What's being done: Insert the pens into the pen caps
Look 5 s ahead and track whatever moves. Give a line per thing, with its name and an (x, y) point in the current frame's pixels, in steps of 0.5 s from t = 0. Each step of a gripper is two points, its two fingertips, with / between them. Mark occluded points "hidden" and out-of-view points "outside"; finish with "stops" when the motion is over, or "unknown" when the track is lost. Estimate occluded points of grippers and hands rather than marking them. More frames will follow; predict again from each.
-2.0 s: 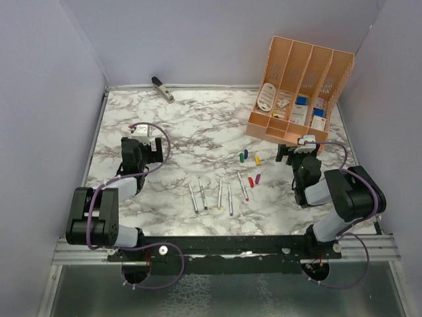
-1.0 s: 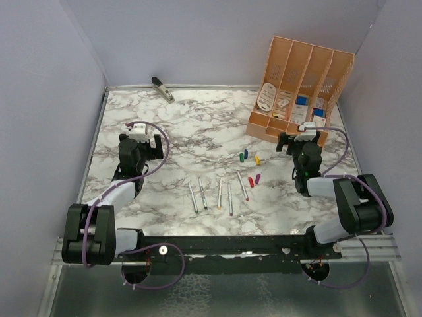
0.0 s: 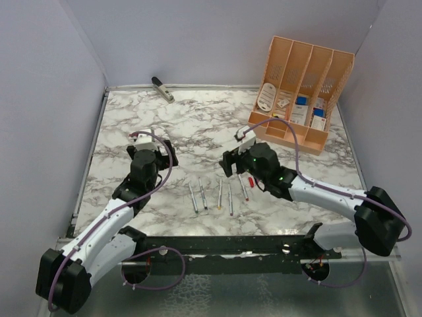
white pen with green end: (193, 197) (193, 197) (193, 197) (193, 197) hidden hidden (219, 142) (224, 146) (220, 147) (217, 149) (214, 151)
robot's left gripper: (151, 151)/(174, 148) (133, 163)/(155, 153) (124, 170)/(144, 156) (124, 170)/(144, 156) (124, 171)/(144, 156) (132, 163)/(153, 153) (175, 149)/(195, 153) (211, 147)/(219, 158) (218, 151)/(220, 163) (220, 156)/(221, 161) (222, 159)/(222, 160)
robot's right gripper: (221, 160)/(238, 150) (194, 197)/(208, 183) (188, 199)/(198, 188) (187, 201)/(195, 192) (188, 198)/(189, 196) (191, 192)/(192, 191) (220, 142)/(222, 142) (224, 143)/(225, 142) (220, 144)/(221, 143) (215, 149)/(216, 148) (213, 150)/(214, 149)

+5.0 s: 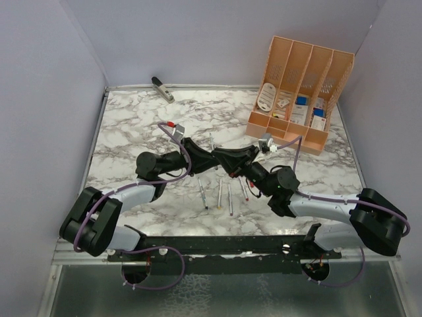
white pen with green end: (214, 151) (212, 150) (202, 149) (203, 154) (204, 156) (204, 156) (204, 156) (205, 156) (207, 155) (213, 154) (218, 150)
green pen cap: hidden hidden (241, 157) hidden hidden hidden hidden hidden hidden (233, 120) (226, 120)
robot's left gripper: (222, 159)/(222, 160) (219, 154)/(219, 155) (208, 156)/(208, 156) (208, 162)/(208, 162) (209, 163)/(209, 163) (209, 163)/(209, 163) (209, 163)/(210, 163) (209, 163)/(210, 164) (211, 166)/(211, 166) (218, 162)/(218, 162) (223, 158)/(224, 159)
robot's right gripper: (213, 150)/(214, 149) (212, 153)/(223, 141) (236, 117)/(244, 116) (236, 149)/(240, 147) (235, 155)/(241, 154) (237, 152)/(243, 151) (239, 154)/(245, 153) (239, 155)/(240, 155) (236, 142)/(237, 142) (232, 117)/(234, 116) (228, 116)/(229, 115)

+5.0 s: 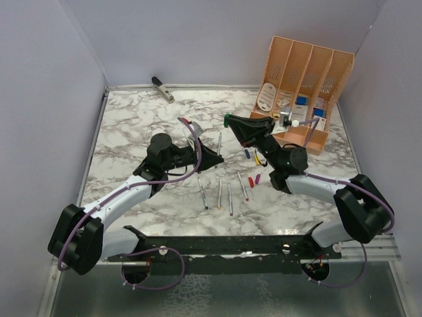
white pen with green end: (218, 150) (220, 149) (220, 148) (219, 146) (219, 146) (216, 145) (212, 136) (191, 129) (178, 136) (181, 141) (181, 141)
green pen cap: (226, 120) (223, 125) (221, 128) (220, 130) (219, 130) (217, 130) (211, 120) (191, 116) (178, 123) hidden (181, 131)
robot's left gripper: (224, 158)/(224, 159) (225, 158)/(225, 159) (225, 158)/(225, 159) (225, 154)/(225, 154) (223, 152)/(223, 152) (220, 151)/(221, 151) (219, 142)/(219, 143) (193, 136)/(194, 136) (180, 148)/(180, 148) (175, 145)/(188, 144) (169, 148)/(187, 147)
robot's right gripper: (227, 117)/(228, 116) (224, 122)/(224, 121) (222, 125)/(222, 124) (221, 126)/(221, 125) (219, 128)/(220, 127) (217, 129)/(217, 128) (207, 134)/(217, 122) (225, 110)/(246, 100) (232, 103)/(259, 98) (221, 148)/(240, 141) (206, 187)/(220, 177)

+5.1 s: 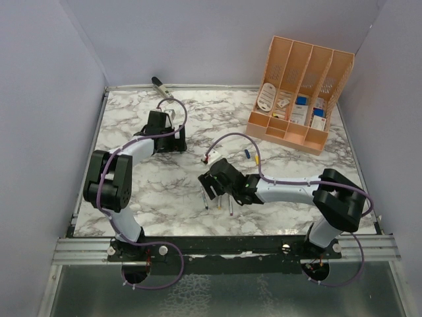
white pen with blue end: (203, 193) (203, 193) (205, 193) hidden (226, 141) (224, 138) (221, 137) (221, 138) (220, 138) (217, 136) (214, 140)
robot's left gripper: (167, 148)/(186, 147) (158, 137)/(178, 136) (157, 140)/(177, 138) (161, 136)/(180, 136) (193, 130)/(205, 139) (222, 140)/(226, 157) (226, 146)/(228, 155) (228, 149)/(228, 149) (227, 144)/(227, 144) (220, 147)/(221, 147) (219, 151)/(219, 151)
robot's right gripper: (206, 188)/(219, 177) (200, 199)/(212, 188) (198, 194)/(199, 193) (210, 169)/(211, 169) (225, 143)/(226, 142) (223, 140)/(224, 139) (221, 141)/(222, 141) (220, 142)/(221, 141) (222, 142)/(235, 132) (244, 118)/(256, 117) (240, 143)/(249, 141)

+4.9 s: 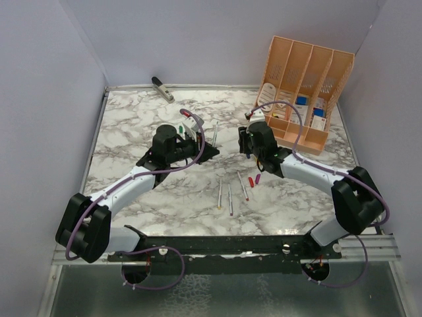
white pen with blue end: (214, 139) (214, 141) (214, 140) (214, 140) (214, 140) (220, 146) (231, 152) (235, 150) stops
blue pen cap: (247, 154) hidden hidden hidden hidden (245, 117) (248, 119) (244, 123) (243, 124) (243, 125) (242, 127)
robot's left gripper: (219, 150)/(219, 151) (218, 151)/(219, 152) (218, 151)/(218, 151) (217, 151)/(218, 151) (218, 152)/(219, 153) (232, 159)/(232, 160) (237, 162)/(237, 163) (241, 163)/(241, 163) stops
robot's right gripper: (240, 140)/(249, 139) (243, 152)/(252, 150) (243, 153)/(251, 152) (245, 151)/(246, 151) (243, 126)/(244, 125) (244, 117)/(245, 116) (250, 118)/(250, 117) (245, 120)/(246, 119) (244, 121)/(244, 120) (245, 122)/(245, 120) (243, 125)/(243, 124)

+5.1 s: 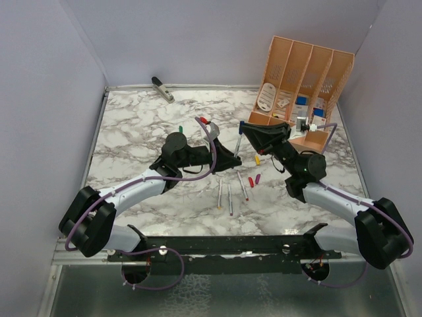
white pen with blue end: (237, 148) (236, 148) (236, 148) (232, 147) (222, 143) (214, 131) hidden (194, 136) (193, 141) stops
blue pen cap: (241, 127) (240, 131) (239, 133) (234, 133) (224, 129) (214, 116) hidden hidden hidden hidden (194, 130)
robot's left gripper: (242, 161)/(242, 162) (241, 160)/(242, 161) (241, 158)/(241, 158) (235, 152)/(236, 152) (228, 152)/(228, 153) (217, 139)/(218, 139) (195, 138)/(196, 138) (195, 144)/(196, 144) (192, 145)/(196, 145) (188, 146)/(195, 145) (181, 127)/(190, 127)
robot's right gripper: (242, 125)/(243, 124) (242, 128)/(242, 127) (240, 133)/(240, 132) (230, 130)/(231, 129) (223, 131)/(225, 130) (222, 127)/(235, 118) (239, 119)/(255, 114) (233, 135)/(248, 131) (228, 160)/(240, 156) (220, 190)/(230, 185) (222, 194)/(229, 190)

